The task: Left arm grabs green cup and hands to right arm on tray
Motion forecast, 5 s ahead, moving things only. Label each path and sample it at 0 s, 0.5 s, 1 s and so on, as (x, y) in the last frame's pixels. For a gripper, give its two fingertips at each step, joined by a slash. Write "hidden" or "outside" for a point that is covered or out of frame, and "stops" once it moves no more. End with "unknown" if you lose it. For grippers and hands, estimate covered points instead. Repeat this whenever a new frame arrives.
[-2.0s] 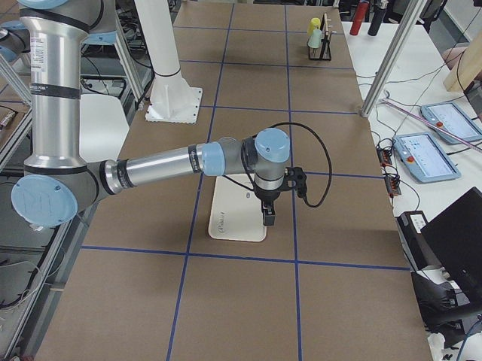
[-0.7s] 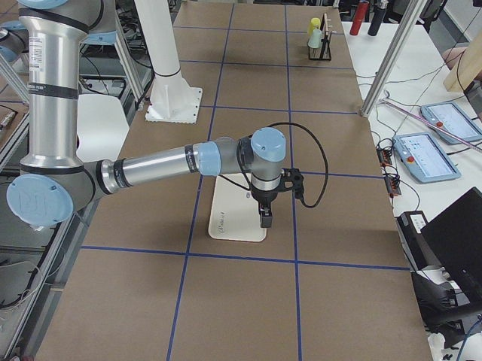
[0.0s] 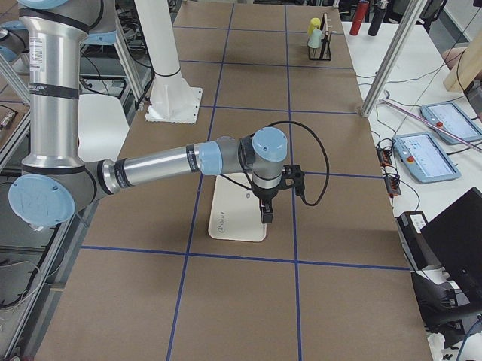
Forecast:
robot's left gripper: outside/(270, 2) (270, 2)/(267, 7) (271, 5)/(269, 10) (281, 11)/(279, 17) (295, 21)/(294, 28) (305, 27)/(304, 35) (310, 30)/(310, 38) (311, 32)/(311, 40) stops
robot's right gripper: (261, 196)/(265, 220) (262, 189)/(267, 213) stops

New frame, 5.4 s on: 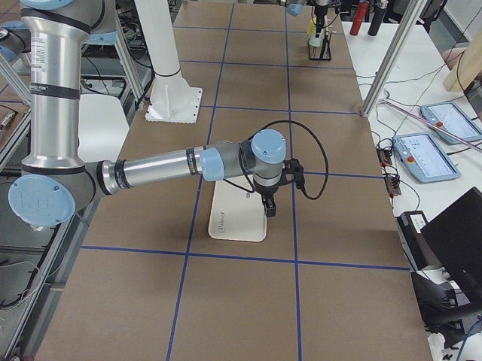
pale green cup: (316, 38) (317, 29) (308, 26) (297, 33) (286, 41) (279, 45) (274, 48) (272, 47) (272, 39) (269, 34) (265, 31)
robot's left gripper: (316, 34)/(315, 39) (316, 24)/(316, 29) (308, 16)/(308, 21) (301, 19)/(303, 22) (284, 37)/(288, 39) (272, 45)/(277, 43) (266, 50)/(272, 45) (268, 47)/(276, 39) (264, 42)/(273, 32) (261, 37)/(272, 27) (258, 33)/(270, 23)
robot's right gripper: (262, 188)/(268, 212) (262, 188)/(268, 212) (263, 186)/(269, 210) (269, 174)/(276, 197) (277, 144)/(282, 166) (282, 117)/(284, 139) (284, 87)/(284, 108) (284, 76)/(282, 97) (279, 66)/(275, 88) (270, 53)/(264, 74) (261, 46)/(256, 67)

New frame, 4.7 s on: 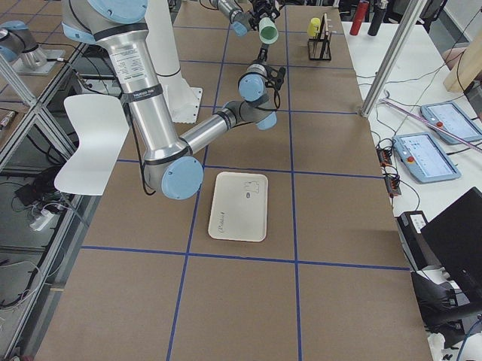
pale green cup: (268, 31) (261, 32) (258, 32) (254, 33) (252, 33) (250, 33) (250, 33) (248, 35) (249, 42) (263, 73) (277, 103)
robot's left gripper: (261, 34)/(272, 24) (254, 34)/(266, 25) (249, 37)/(261, 29) (247, 36)/(259, 28) (245, 35)/(257, 27) (244, 35)/(256, 26) (243, 36)/(255, 27) (243, 36)/(256, 27) (242, 35)/(259, 22) (260, 32)/(275, 17) (272, 40)/(285, 26)
robot's right gripper: (265, 50)/(260, 70) (259, 43)/(254, 63) (256, 40)/(251, 60) (253, 38)/(248, 56) (251, 36)/(247, 51) (249, 37)/(246, 47) (247, 38)/(246, 44) (246, 41)/(245, 42) (245, 46)/(245, 47) (255, 67)/(255, 68) (274, 107)/(274, 108)

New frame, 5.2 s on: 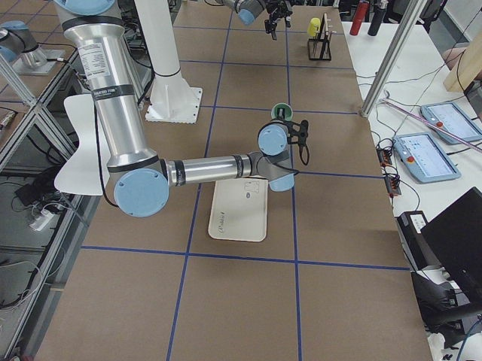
pale green cup: (282, 113) (289, 139) (297, 166) (288, 175) (275, 178) (262, 183) (248, 191) (239, 198) stops
robot's left gripper: (275, 41)/(287, 29) (278, 43)/(290, 33) (279, 43)/(291, 33) (281, 42)/(290, 34) (280, 45)/(286, 43) (277, 42)/(281, 44) (275, 40)/(279, 43) stops
robot's right gripper: (281, 121)/(281, 122) (290, 155)/(290, 156) (303, 178)/(303, 179) (302, 194)/(302, 195) (289, 184)/(289, 185) (261, 192)/(261, 193) (248, 199)/(248, 200) (240, 203)/(240, 204) (239, 203)/(239, 204) (238, 199)/(240, 205) (243, 185)/(250, 205)

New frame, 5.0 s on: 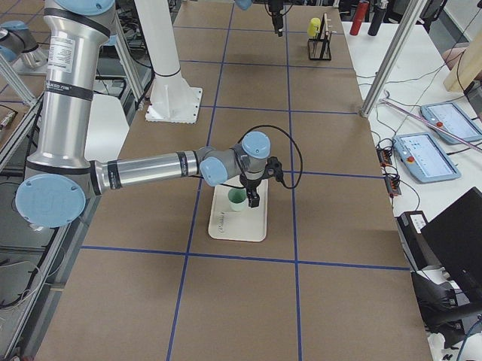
robot's left gripper: (276, 36)/(279, 39) (277, 20)/(277, 25) (270, 4)/(266, 11) outside/(262, 5) outside/(264, 3) outside stops
robot's right gripper: (244, 184)/(250, 204) (257, 181)/(263, 203) (264, 187)/(268, 210) (262, 196)/(265, 220) (260, 200)/(262, 225) (258, 203)/(261, 228) stops

